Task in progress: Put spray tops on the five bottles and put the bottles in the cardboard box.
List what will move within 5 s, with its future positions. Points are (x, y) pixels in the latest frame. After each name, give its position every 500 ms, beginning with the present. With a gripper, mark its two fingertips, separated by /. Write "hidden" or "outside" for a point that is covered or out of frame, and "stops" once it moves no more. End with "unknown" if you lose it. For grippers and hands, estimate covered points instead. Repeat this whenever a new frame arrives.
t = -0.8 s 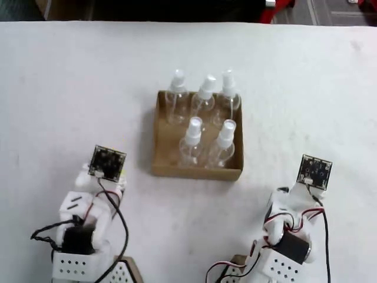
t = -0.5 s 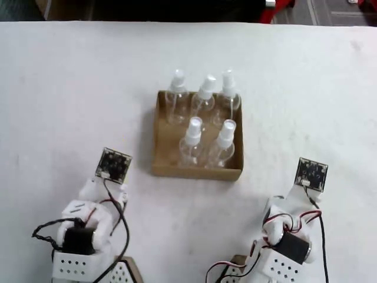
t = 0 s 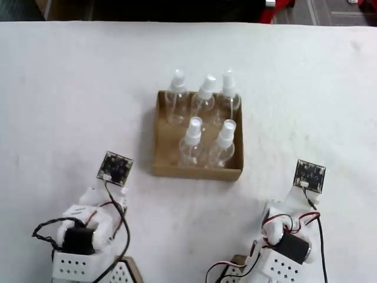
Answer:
left gripper: (112, 198)/(106, 196) (111, 198)/(105, 196) (109, 198)/(103, 196) (105, 198)/(99, 198) stops
right gripper: (293, 208)/(287, 206) (276, 202)/(270, 202) (276, 202)/(270, 202) (278, 202)/(272, 200) (274, 200)/(268, 200) stops

